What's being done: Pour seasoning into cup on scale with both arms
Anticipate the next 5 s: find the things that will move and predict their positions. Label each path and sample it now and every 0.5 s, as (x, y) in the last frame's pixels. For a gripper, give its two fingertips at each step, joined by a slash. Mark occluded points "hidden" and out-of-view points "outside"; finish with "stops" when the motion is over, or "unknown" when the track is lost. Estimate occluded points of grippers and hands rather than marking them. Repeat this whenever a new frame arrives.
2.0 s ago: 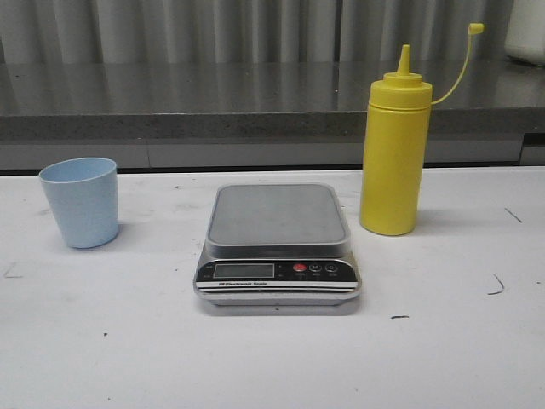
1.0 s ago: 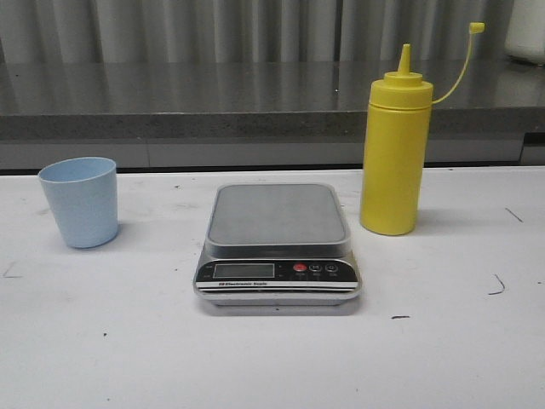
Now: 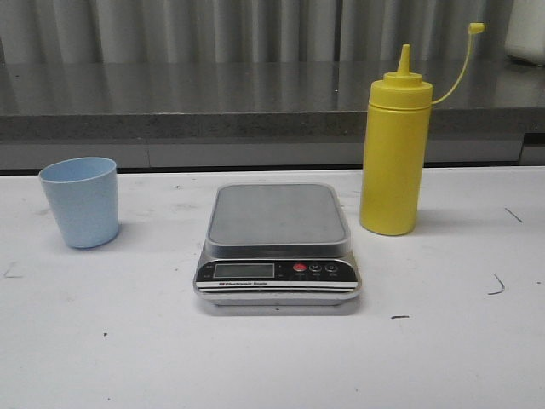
light blue cup: (82, 202) (82, 202) (82, 202) (82, 202) (82, 201) (95, 180) (179, 80) (261, 143) (272, 172) stops
robot's left gripper: outside outside outside outside/(38, 160) (29, 199)/(57, 197) (41, 178)/(44, 177) (133, 37)/(135, 37) (237, 113)/(239, 113) (249, 145)/(251, 145) (242, 134)/(270, 133) outside

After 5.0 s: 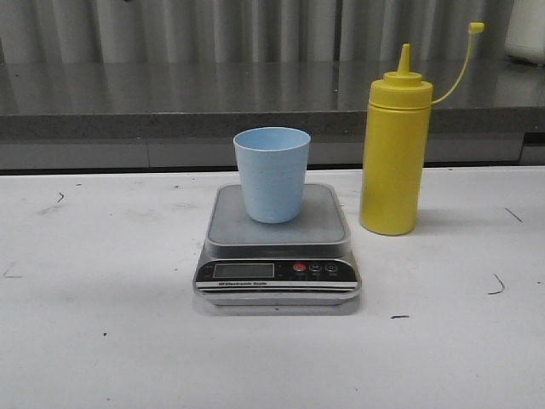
yellow squeeze bottle: (395, 150) (395, 150) (395, 150) (395, 150) (395, 150) (395, 150) (395, 150) (395, 150) (395, 149) (395, 148) (404, 65)
robot's right gripper: outside outside outside outside (535, 76)/outside (460, 202)/(526, 191) (405, 188)/(464, 178) (373, 170)/(426, 163) (360, 159)/(409, 155) (358, 164)/(398, 159) (375, 87)/(413, 61)

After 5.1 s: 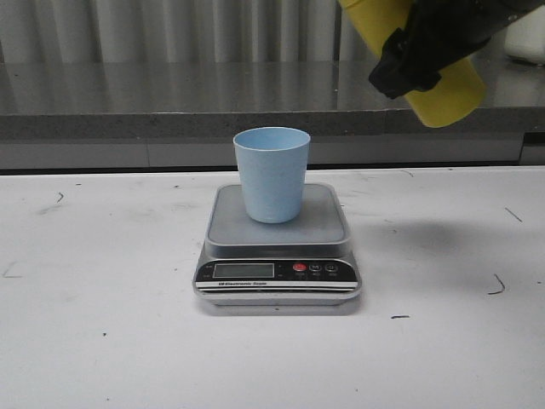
yellow squeeze bottle: (406, 41) (391, 88) (410, 67) (390, 62) (387, 58) (421, 5) (520, 26) (466, 79) (428, 115) (419, 132) (420, 144)
robot's right gripper: (376, 74)/(405, 38) (391, 130)/(389, 86) (406, 103)/(392, 59) (403, 86)/(382, 43) (387, 89)/(372, 45) (403, 32)/outside (480, 42)/(535, 19) (426, 93)/(472, 85) (393, 138)/(433, 128) (383, 158)/(420, 149) (383, 163)/(422, 155)

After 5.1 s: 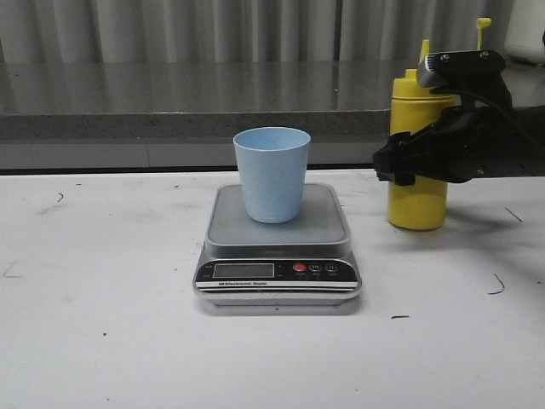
robot's right gripper: (383, 161)/(426, 153) (389, 152)/(436, 146) (413, 181)/(468, 173) (503, 143)/outside outside outside outside outside outside stops

